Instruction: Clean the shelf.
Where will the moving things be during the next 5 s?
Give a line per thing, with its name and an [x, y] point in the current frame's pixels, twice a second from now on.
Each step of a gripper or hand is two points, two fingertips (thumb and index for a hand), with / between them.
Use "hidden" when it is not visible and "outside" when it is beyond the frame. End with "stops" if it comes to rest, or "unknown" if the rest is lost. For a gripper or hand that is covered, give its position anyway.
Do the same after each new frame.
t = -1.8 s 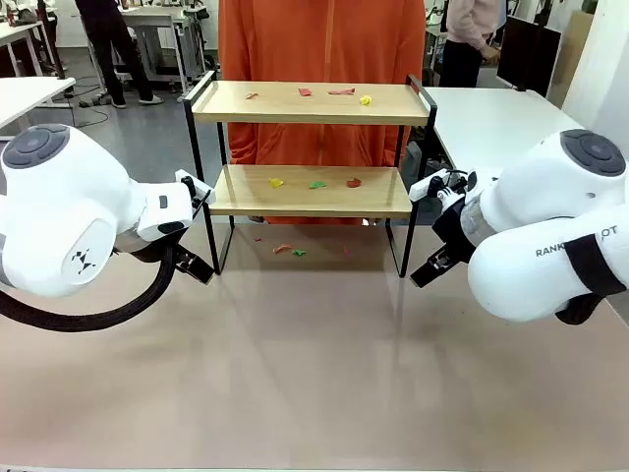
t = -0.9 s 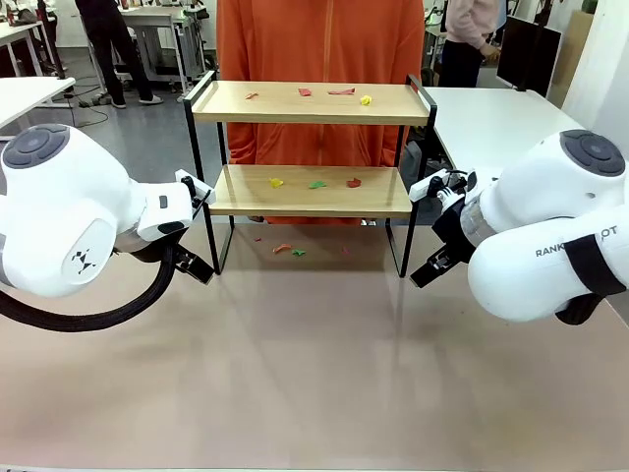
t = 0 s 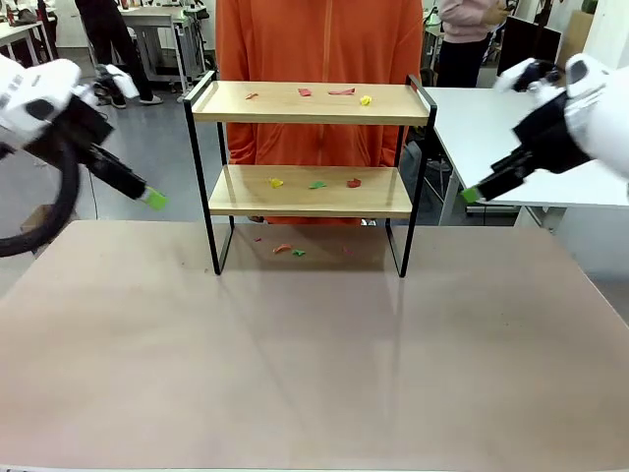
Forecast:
robot's left gripper: [164, 206]/[146, 188] [140, 209]/[137, 190] [140, 210]/[137, 190] [149, 202]/[145, 187] [130, 200]/[137, 181] [128, 203]/[137, 183] [134, 203]/[142, 178] [123, 197]/[133, 171] [113, 188]/[124, 162] [104, 185]/[117, 159] [104, 185]/[117, 160]
robot's right gripper: [493, 175]/[465, 197] [537, 187]/[524, 206] [530, 182]/[515, 203] [539, 171]/[531, 187] [527, 180]/[530, 202] [522, 179]/[525, 201] [509, 171]/[510, 192] [507, 165]/[508, 186] [509, 158]/[510, 179] stops

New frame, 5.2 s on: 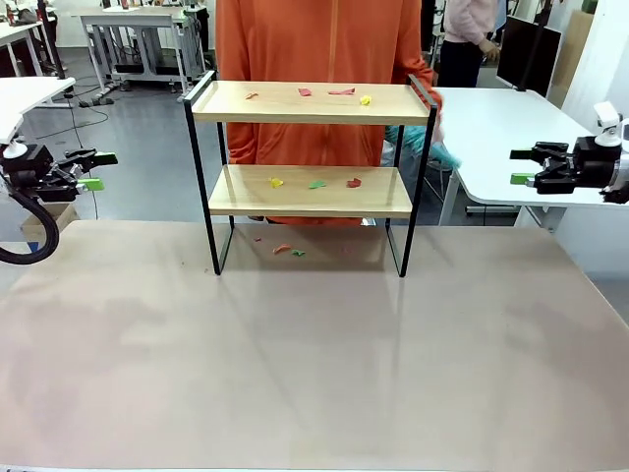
turquoise microfiber duster: [415, 141] [431, 141] [448, 141] [457, 141] [455, 140] [453, 140] [451, 140] [449, 141] stops
hand on the right: [439, 144]/[429, 159] [459, 147]/[443, 162] [478, 150]/[457, 165] [488, 152]/[464, 167] [483, 151]/[460, 166] [479, 151]/[456, 165] [477, 151]/[454, 166] [476, 152]/[452, 167] stops
robot's right gripper: [510, 157]/[511, 177] [510, 157]/[511, 177] [510, 157]/[511, 177] [510, 157]/[512, 177] [544, 144]/[545, 161] [565, 131]/[552, 144] [567, 134]/[550, 148] [548, 135]/[531, 146] [527, 151]/[505, 161] [525, 160]/[500, 171] [511, 178]/[485, 190]

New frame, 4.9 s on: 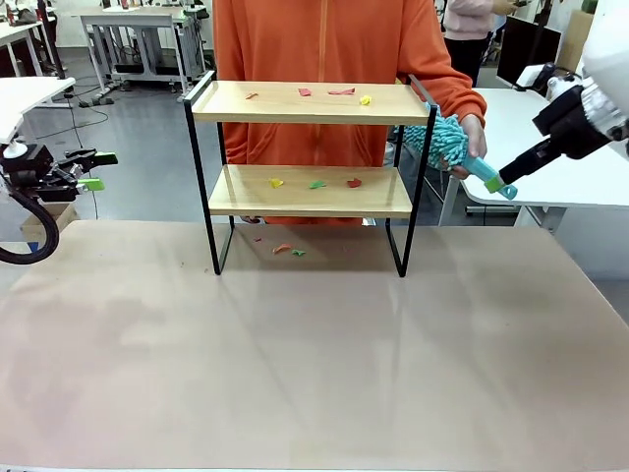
turquoise microfiber duster: [446, 145] [446, 145] [445, 143] [441, 145] [442, 146] [441, 147] [440, 147] [484, 171] [548, 215] [552, 262] [501, 299]
hand on the right: [474, 155]/[450, 170] [474, 155]/[450, 170] [474, 153]/[450, 169] [478, 149]/[448, 172] [461, 167]/[444, 187] outside outside outside outside outside outside
robot's right gripper: [512, 177]/[487, 188] [501, 183]/[484, 190] [500, 183]/[485, 189] [495, 181]/[491, 182] [499, 176]/[494, 177] [496, 181]/[492, 182] [496, 181]/[492, 182] [557, 201]/[553, 203] outside outside [627, 263]/outside

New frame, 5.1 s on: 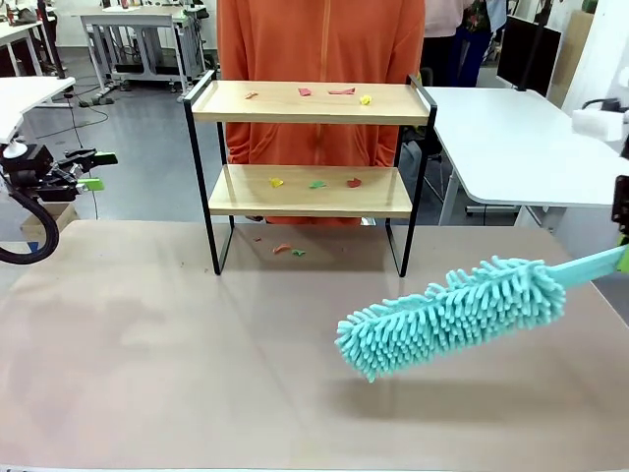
turquoise microfiber duster: [488, 306] [466, 314] [472, 316] [472, 316] [472, 316] [472, 316] [405, 262] [357, 205] [329, 190] [306, 186] [287, 176]
hand on the left: outside outside [325, 138]/[323, 151] [360, 152]/[363, 169] [361, 152]/[363, 171] [361, 152]/[363, 170] [359, 152]/[363, 169] outside outside outside outside
robot's right gripper: [616, 269]/[622, 273] [589, 279]/[594, 283] [595, 279]/[600, 283] [595, 279]/[600, 283] [595, 279]/[600, 283] [595, 279]/[600, 284] [539, 254]/[542, 257] [450, 213]/[447, 214] [463, 220]/[461, 221] [399, 218]/[394, 219] [325, 197]/[316, 197]

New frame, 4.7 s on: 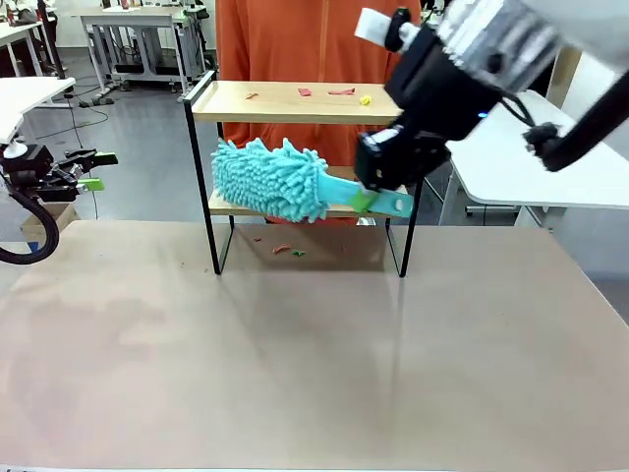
turquoise microfiber duster: [297, 185] [280, 170] [268, 158] [267, 158] [254, 161] [239, 167] [236, 181] [235, 190] [242, 192] [275, 194] [333, 193]
robot's right gripper: [367, 210]/[360, 210] [302, 186]/[294, 186] [295, 177]/[287, 178] [293, 177]/[285, 178] [255, 184]/[247, 184] [231, 188]/[223, 188] [222, 209]/[214, 209] [227, 222]/[219, 222] [229, 224]/[222, 224] [266, 230]/[260, 230] [337, 230]/[330, 229]

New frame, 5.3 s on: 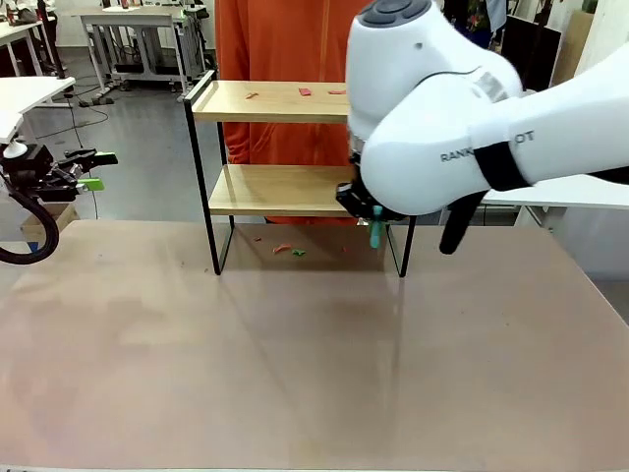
turquoise microfiber duster: [371, 193] [398, 182] [395, 177] [350, 181] [359, 209] [404, 252] [448, 295] [455, 304] stops
robot's right gripper: [377, 231]/[371, 230] [404, 222]/[397, 221] [401, 219]/[394, 219] [397, 218]/[390, 219] [400, 246]/[396, 248] [483, 306]/[481, 309] [571, 321]/[569, 324] stops

